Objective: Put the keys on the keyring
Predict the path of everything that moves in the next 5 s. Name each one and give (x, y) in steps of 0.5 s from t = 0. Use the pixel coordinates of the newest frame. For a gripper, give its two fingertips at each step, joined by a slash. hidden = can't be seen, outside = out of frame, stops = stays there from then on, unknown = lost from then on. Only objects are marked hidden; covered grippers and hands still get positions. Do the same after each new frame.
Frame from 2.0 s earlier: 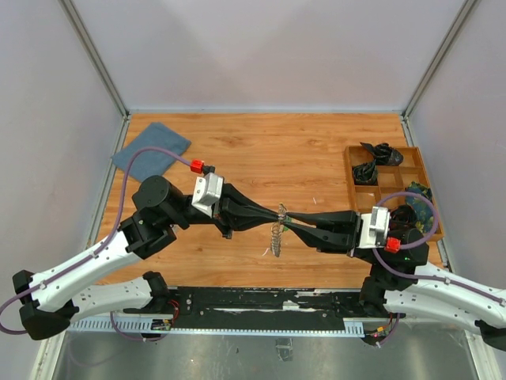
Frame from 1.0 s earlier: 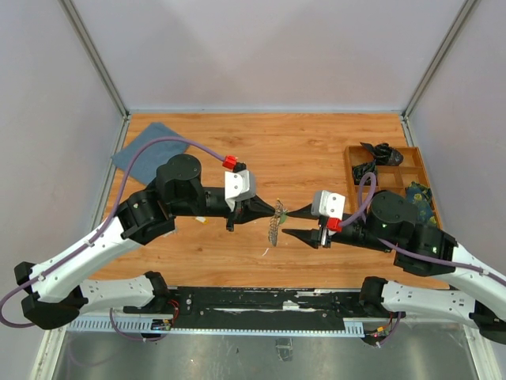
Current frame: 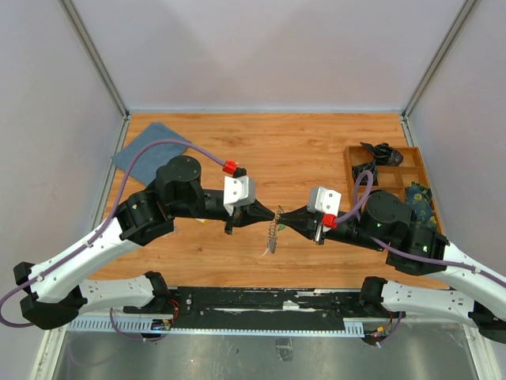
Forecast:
large wire keyring with clips: (275, 229) (273, 229) (277, 231) (283, 233) (285, 235) (283, 238) (277, 244) (275, 252) (275, 250) (274, 240) (270, 237)
key with green tag: (281, 225) (280, 226) (285, 226) (292, 230) (293, 231) hidden hidden hidden hidden hidden (277, 231)
robot's left gripper: (274, 218)/(274, 218) (273, 219)/(273, 219) (263, 208)/(265, 225) (263, 205)/(268, 219) (257, 202)/(261, 218) (260, 202)/(262, 219) (260, 205)/(260, 219) (259, 212)/(259, 226) (259, 212)/(259, 225) (247, 190)/(251, 197) (214, 197)/(222, 199)
robot's right gripper: (278, 218)/(279, 215) (276, 218)/(276, 218) (281, 220)/(281, 220) (288, 224)/(288, 223) (290, 224)/(290, 224) (292, 229)/(292, 228) (283, 236)/(283, 236) (280, 245)/(280, 245) (289, 244)/(289, 244) (280, 228)/(280, 228) (274, 223)/(274, 222)

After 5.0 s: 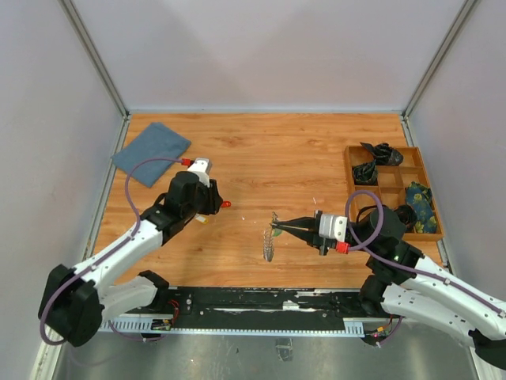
key with red tag: (220, 204) (220, 204) (220, 204) (220, 204) (220, 202) (226, 197) (240, 198) (255, 204) (262, 211) (266, 217) (268, 216)
robot's left gripper: (213, 198)/(221, 200) (211, 201)/(219, 202) (213, 199)/(220, 200) (214, 203)/(218, 204) (217, 203)/(217, 203) (225, 190)/(225, 190) (241, 180)/(241, 180) (255, 199)/(255, 199) (264, 208)/(264, 208) (268, 211)/(268, 211) (269, 211)/(269, 211)

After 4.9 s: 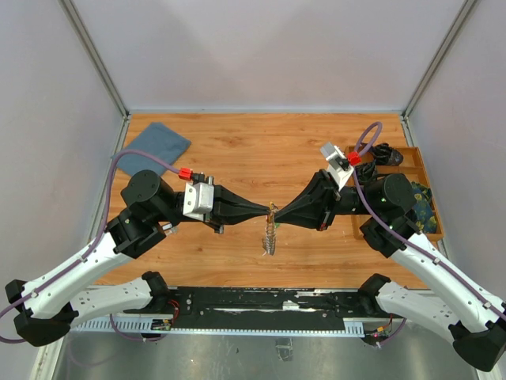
large wire keyring with clips: (270, 229) (268, 227) (268, 223) (269, 220) (272, 216) (273, 213) (274, 211) (276, 212) (276, 216) (281, 217) (285, 221)
key with red tag: (268, 216) (267, 216) (267, 213) (267, 211) (267, 208) (266, 204) (266, 202) (262, 197) (261, 197) (263, 205) (254, 232)
key with green tag: (277, 224) (276, 222) (277, 219) (277, 215) (277, 209) (279, 207) (280, 204) (282, 206) (283, 209) (288, 211) (292, 216)
robot's left gripper: (269, 211)/(269, 211) (269, 209)/(269, 209) (269, 207)/(269, 207) (269, 205)/(269, 205) (268, 205)/(268, 205) (268, 197)/(268, 197) (268, 194)/(268, 194) (264, 190)/(264, 190) (262, 188)/(262, 188) (268, 194)/(268, 194) (252, 224)/(254, 225)
robot's right gripper: (275, 217)/(275, 217) (274, 214)/(274, 213) (274, 209)/(274, 209) (275, 205)/(275, 204) (276, 199)/(276, 198) (277, 193)/(277, 193) (278, 191)/(278, 191) (280, 195)/(280, 194) (283, 201)/(283, 201) (289, 203)/(289, 202) (292, 208)/(292, 208)

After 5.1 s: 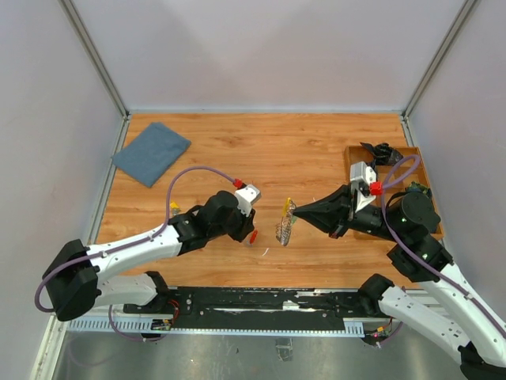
key with red tag: (251, 239) (251, 249) stops
robot's left gripper: (249, 224)/(253, 228) (254, 200)/(260, 208) (270, 199)/(273, 212) (275, 202)/(276, 213) (280, 203)/(281, 213) (283, 211)/(283, 211) (282, 209)/(282, 209) (282, 214)/(282, 214) (281, 216)/(281, 216) (282, 216)/(282, 216) (281, 210)/(281, 218)
robot's right gripper: (293, 209)/(293, 209) (296, 210)/(296, 210) (291, 206)/(292, 206) (288, 207)/(288, 207) (287, 209)/(287, 208) (287, 209)/(287, 209) (295, 219)/(296, 207) (288, 222)/(289, 209) (284, 218)/(284, 212) stops

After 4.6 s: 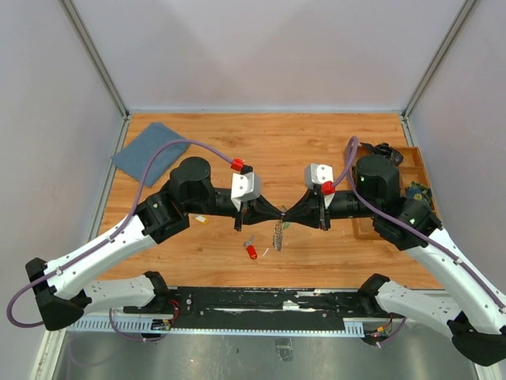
large wire keyring with clips: (280, 228) (291, 226) (297, 223) (298, 223) (299, 227) (299, 227) (300, 228) (294, 231) (291, 232) (287, 232) (281, 233)
key with red tag: (251, 249) (251, 249) (251, 249) (251, 249) (251, 249) (251, 249) (254, 233) (248, 221) (251, 217) (256, 213) (270, 215)
key with green tag: (285, 224) (297, 223) (304, 221) (305, 222) (305, 224) (306, 225) (307, 226) (301, 228) (299, 229) (293, 230) (287, 230)
robot's left gripper: (282, 217)/(282, 217) (275, 205)/(277, 216) (252, 222)/(258, 227) (241, 237)/(250, 241) (241, 243)/(249, 247) (245, 248)/(247, 248) (249, 231)/(249, 231) (245, 215)/(245, 215) (242, 222)/(242, 222) (255, 212)/(255, 212) (266, 211)/(266, 211)
robot's right gripper: (283, 219)/(283, 217) (290, 216)/(290, 215) (302, 213)/(302, 213) (303, 215)/(303, 215) (303, 217)/(303, 216) (303, 217)/(303, 216) (304, 218)/(304, 218) (296, 223)/(296, 223) (297, 222)/(297, 222) (290, 223)/(290, 222) (282, 223)/(282, 223)

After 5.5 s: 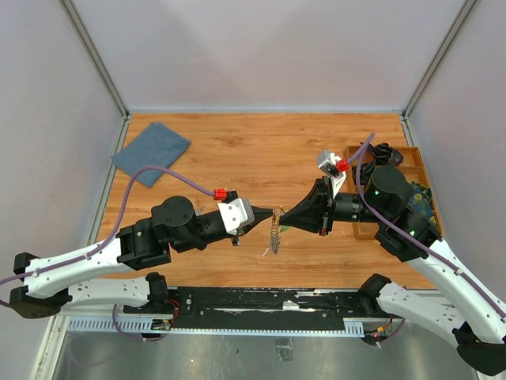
large wire keyring with clips: (276, 230) (275, 229) (275, 228) (276, 227) (277, 226) (277, 224) (279, 222) (279, 221) (278, 219) (277, 215) (279, 213)
key with red tag: (274, 216) (275, 216) (275, 215) (276, 215) (277, 215) (279, 213) (279, 213) (279, 212) (279, 210) (278, 207) (278, 205)
key with green tag: (284, 226) (284, 225) (284, 224) (285, 222) (286, 221) (286, 220) (287, 217) (287, 216) (286, 213) (285, 210) (285, 207)
robot's right gripper: (280, 220)/(280, 220) (280, 218)/(280, 218) (280, 215)/(280, 215) (281, 213)/(281, 213) (283, 211)/(283, 210) (282, 207)/(282, 207) (285, 207)/(285, 207) (287, 206)/(287, 206) (284, 202)/(284, 202) (283, 198)/(283, 198) (283, 195)/(283, 194)

